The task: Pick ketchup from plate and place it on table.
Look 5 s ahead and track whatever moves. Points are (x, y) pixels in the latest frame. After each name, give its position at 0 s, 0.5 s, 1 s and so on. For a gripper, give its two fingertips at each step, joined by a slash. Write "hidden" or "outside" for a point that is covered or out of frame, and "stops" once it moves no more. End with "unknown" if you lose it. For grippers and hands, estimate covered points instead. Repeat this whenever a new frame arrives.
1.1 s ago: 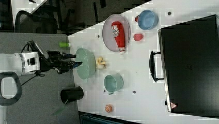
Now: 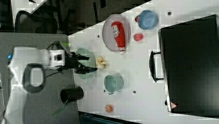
red ketchup bottle: (118, 35) (118, 35) (118, 35) (118, 35) (118, 35) (117, 35) (116, 35) (106, 41) (90, 52) (111, 64) (127, 73)
robot gripper: (97, 69)/(89, 58) (105, 60)/(97, 53) (113, 52)/(104, 48) (120, 44)/(112, 42) (122, 39)/(115, 38) (122, 37)/(116, 36) (121, 34)/(116, 34) (111, 39)/(106, 38) (95, 49)/(88, 48) (115, 63)/(109, 62) (131, 73)/(126, 72)

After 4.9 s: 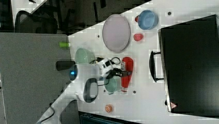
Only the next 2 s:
red ketchup bottle: (127, 73) (130, 73) (132, 73) stops
robot gripper: (131, 73)/(126, 72) (132, 72)/(127, 71) (128, 71)/(121, 68) (103, 68)/(94, 60) (90, 67)/(79, 55)

